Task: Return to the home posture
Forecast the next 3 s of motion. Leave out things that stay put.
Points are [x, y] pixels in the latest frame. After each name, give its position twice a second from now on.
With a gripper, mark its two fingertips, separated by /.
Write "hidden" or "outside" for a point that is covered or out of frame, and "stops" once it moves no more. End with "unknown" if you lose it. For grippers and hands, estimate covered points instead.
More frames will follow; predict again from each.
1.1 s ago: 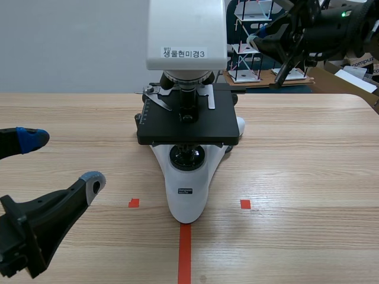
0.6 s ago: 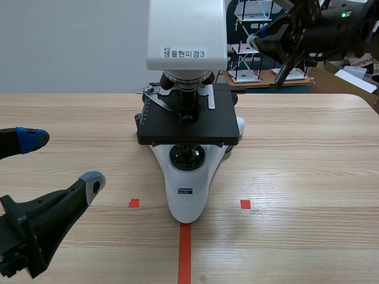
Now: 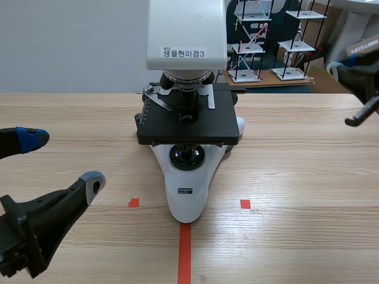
robot's right gripper: [339, 63]/[341, 62] [336, 172]/outside [313, 193]/[374, 159] [313, 190]/[374, 156] stops

